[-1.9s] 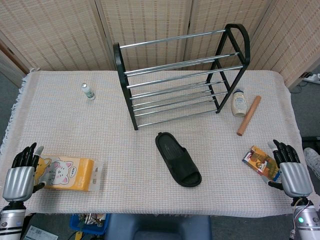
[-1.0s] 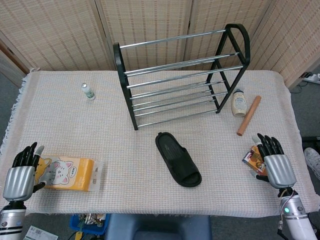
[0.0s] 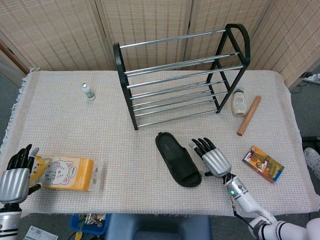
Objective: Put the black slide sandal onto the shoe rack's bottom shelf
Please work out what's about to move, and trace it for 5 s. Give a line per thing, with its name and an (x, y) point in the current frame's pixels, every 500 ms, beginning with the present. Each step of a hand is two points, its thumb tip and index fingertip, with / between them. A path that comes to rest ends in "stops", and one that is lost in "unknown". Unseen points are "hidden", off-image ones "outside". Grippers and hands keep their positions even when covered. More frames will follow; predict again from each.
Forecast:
black slide sandal: (178, 160) (172, 160) (172, 160) (171, 160) (171, 160) (175, 158) (173, 158) (170, 159) stops
left robot hand: (43, 178)/(38, 149) (41, 179)/(36, 149) (40, 180)/(35, 150) (40, 180)/(34, 151) (40, 181)/(34, 151) (40, 181)/(34, 152) stops
right robot hand: (201, 173)/(190, 143) (180, 184)/(165, 157) (188, 174)/(173, 145) (190, 171)/(174, 143) (186, 168)/(172, 148) (183, 169)/(174, 151) (185, 169)/(176, 143) (186, 162)/(173, 135) (187, 158)/(173, 133) (194, 165)/(181, 138) (198, 168)/(184, 140)

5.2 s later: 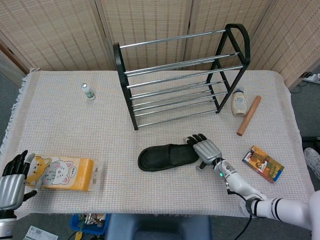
black slide sandal: (169, 157) (169, 157) (169, 157) (169, 157) (169, 156) (169, 153) (180, 135) (180, 118) (173, 107) (173, 104) (172, 106)
left robot hand: (40, 182)/(34, 154) (40, 182)/(34, 154) (38, 183)/(33, 154) (38, 184)/(32, 155) (37, 184)/(32, 155) (37, 184)/(31, 155) (37, 183)/(32, 154) (36, 183)/(30, 155) (34, 184)/(27, 156) (33, 185)/(25, 157) (33, 185)/(25, 157)
right robot hand: (197, 167)/(184, 139) (188, 167)/(176, 141) (184, 166)/(172, 141) (183, 166)/(172, 139) (183, 164)/(174, 139) (183, 162)/(175, 140) (194, 147)/(189, 125) (191, 130)/(190, 108) (182, 119)/(182, 97) (181, 116)/(183, 94) (179, 119)/(182, 94)

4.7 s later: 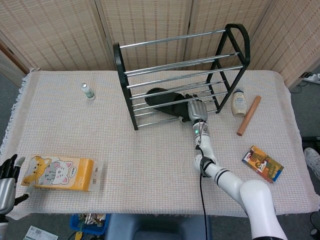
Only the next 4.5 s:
black slide sandal: (172, 104) (172, 108) (171, 109) (168, 106) (167, 106) (166, 106) (165, 105) stops
left robot hand: (33, 185)/(25, 157) (33, 185)/(25, 157) (34, 185)/(27, 157) (34, 185)/(27, 157) (32, 186)/(26, 158) (32, 187)/(24, 159) (30, 188)/(23, 160) (30, 188)/(22, 160) (33, 186)/(26, 158) (41, 182)/(35, 154)
right robot hand: (179, 118)/(182, 95) (179, 121)/(182, 93) (183, 127)/(184, 100) (180, 132)/(180, 103) (178, 134)/(176, 104) (178, 133)/(176, 104) (177, 134)/(174, 105) (172, 137)/(169, 107) (183, 140)/(179, 108) (220, 154)/(219, 120)

